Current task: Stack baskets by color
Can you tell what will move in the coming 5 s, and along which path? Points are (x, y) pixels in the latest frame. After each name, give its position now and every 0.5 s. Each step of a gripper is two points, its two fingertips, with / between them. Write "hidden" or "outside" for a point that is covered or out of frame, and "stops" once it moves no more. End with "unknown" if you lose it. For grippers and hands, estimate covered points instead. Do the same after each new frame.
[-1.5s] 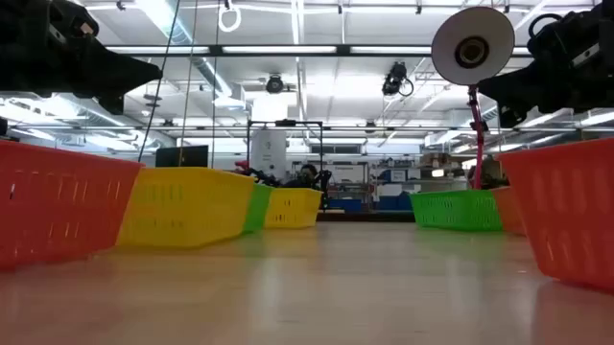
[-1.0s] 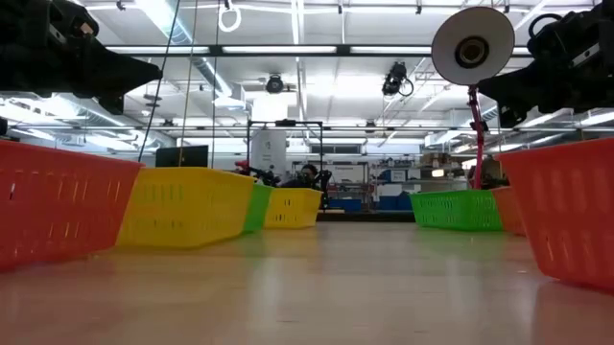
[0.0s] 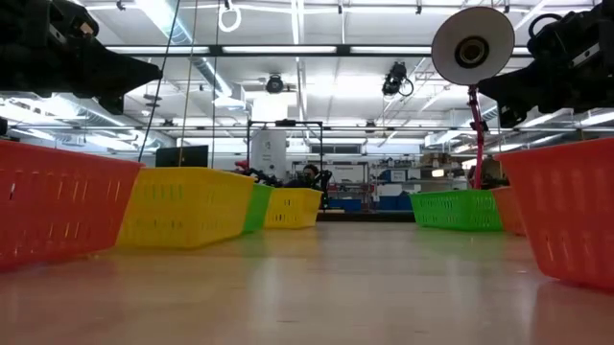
yellow plastic basket: (289, 208) (289, 208) (289, 208) (289, 208) (289, 208) (289, 208) (289, 208) (289, 208) (288, 208) (294, 189) (334, 190)
robot's right gripper: (478, 87)/(477, 88) (485, 20)/(485, 21) outside outside outside (284, 12)/(283, 20) (300, 141)/(286, 137) (321, 178)/(303, 176) (315, 200)/(301, 197) (307, 190)/(307, 189) (341, 187)/(341, 187)

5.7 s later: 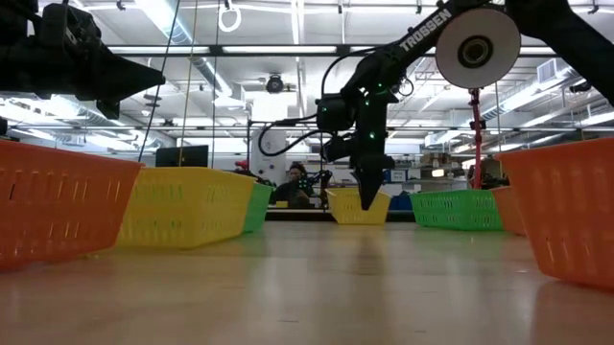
robot's left gripper: (163, 80)/(162, 77) (163, 79)/(162, 77) (163, 80)/(162, 77) (163, 79)/(162, 76) (158, 43)/(158, 42) (139, 119)/(139, 119) (132, 172)/(135, 172) (146, 193)/(145, 195) (152, 177)/(151, 177) (155, 193)/(155, 196) (160, 197)/(159, 197)
robot's right gripper: (364, 211)/(363, 210) (358, 209)/(358, 208) (357, 197)/(355, 195) (284, 101)/(287, 106) outside outside outside outside outside stops

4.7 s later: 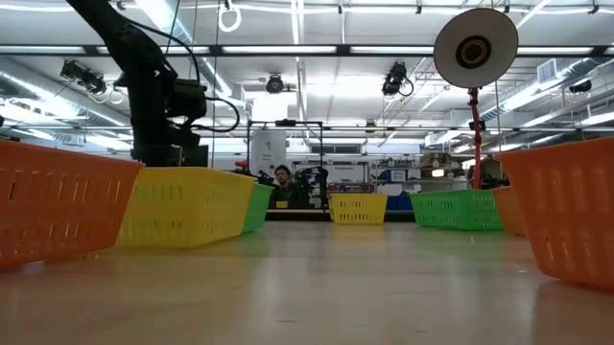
green plastic basket: hidden hidden (290, 196) (300, 201) (304, 208) stops
robot's left gripper: (159, 198)/(158, 199) (197, 173)/(197, 173) (295, 181)/(295, 182) (304, 192)/(304, 192) (315, 184)/(316, 187) (277, 150)/(281, 150) (218, 115)/(228, 112) (168, 80)/(187, 73) (89, 31)/(136, 9) (49, 117)/(118, 96) (50, 206)/(100, 202)
robot's right gripper: outside outside outside outside outside outside outside/(351, 5) (346, 4)/(347, 17) outside outside outside

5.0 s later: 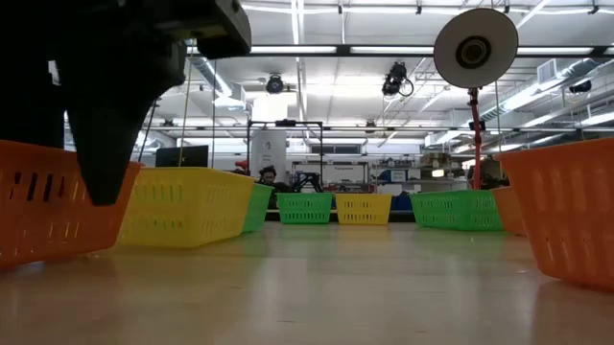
orange plastic basket: (50, 203) (73, 123) (257, 47) (367, 1) hidden hidden hidden hidden (251, 208) stops
robot's left gripper: (50, 206)/(100, 202) (80, 36)/(83, 33) outside outside (234, 126)/(234, 126) (222, 191)/(221, 191) (240, 198)/(239, 198) (240, 191)/(237, 193) (232, 143)/(234, 141) (239, 137)/(243, 135) (247, 134)/(250, 131)

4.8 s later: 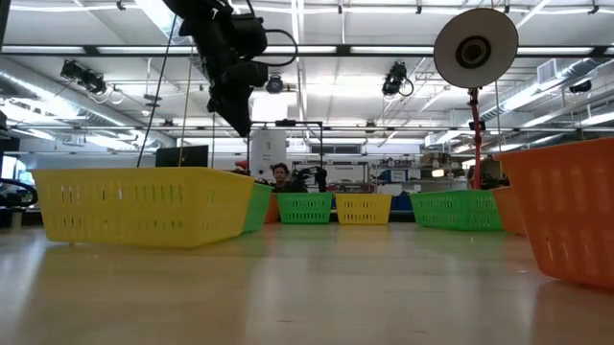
yellow plastic basket: hidden hidden hidden hidden hidden hidden (600, 153) (531, 67) (371, 72) (336, 131) (352, 167)
robot's left gripper: (244, 135)/(247, 132) (244, 133)/(246, 130) (239, 124)/(242, 119) (254, 92)/(259, 81) (239, 75)/(245, 62) (238, 74)/(244, 61) (235, 73)/(240, 60) (233, 44)/(238, 32) (208, 7)/outside stops
robot's right gripper: outside outside outside outside outside outside outside outside (356, 51)/(356, 51) (326, 132)/(326, 132) (354, 171)/(354, 171)

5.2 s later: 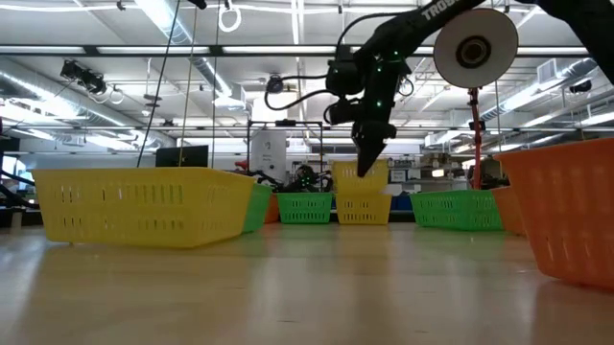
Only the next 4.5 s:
yellow plastic basket: (360, 178) (362, 185) (366, 206) stops
green plastic basket: (234, 207) (234, 207) (234, 207) (234, 207) (234, 207) (234, 207) (234, 207) (234, 207) (239, 206) (246, 167)
robot's left gripper: (206, 6)/outside (206, 6)/outside (206, 6)/outside (206, 6)/outside (208, 5)/outside (207, 11)/(214, 4) (179, 34)/(186, 28) (175, 31)/(181, 22) (185, 26)/(191, 17) (189, 26)/(195, 17)
robot's right gripper: (359, 177)/(359, 176) (358, 184)/(358, 184) (360, 182)/(359, 183) (366, 194)/(364, 194) (359, 178)/(358, 179) (301, 144)/(302, 149) (286, 114)/(280, 118) (258, 168)/(248, 165) (262, 195)/(253, 189) (264, 155)/(263, 154)

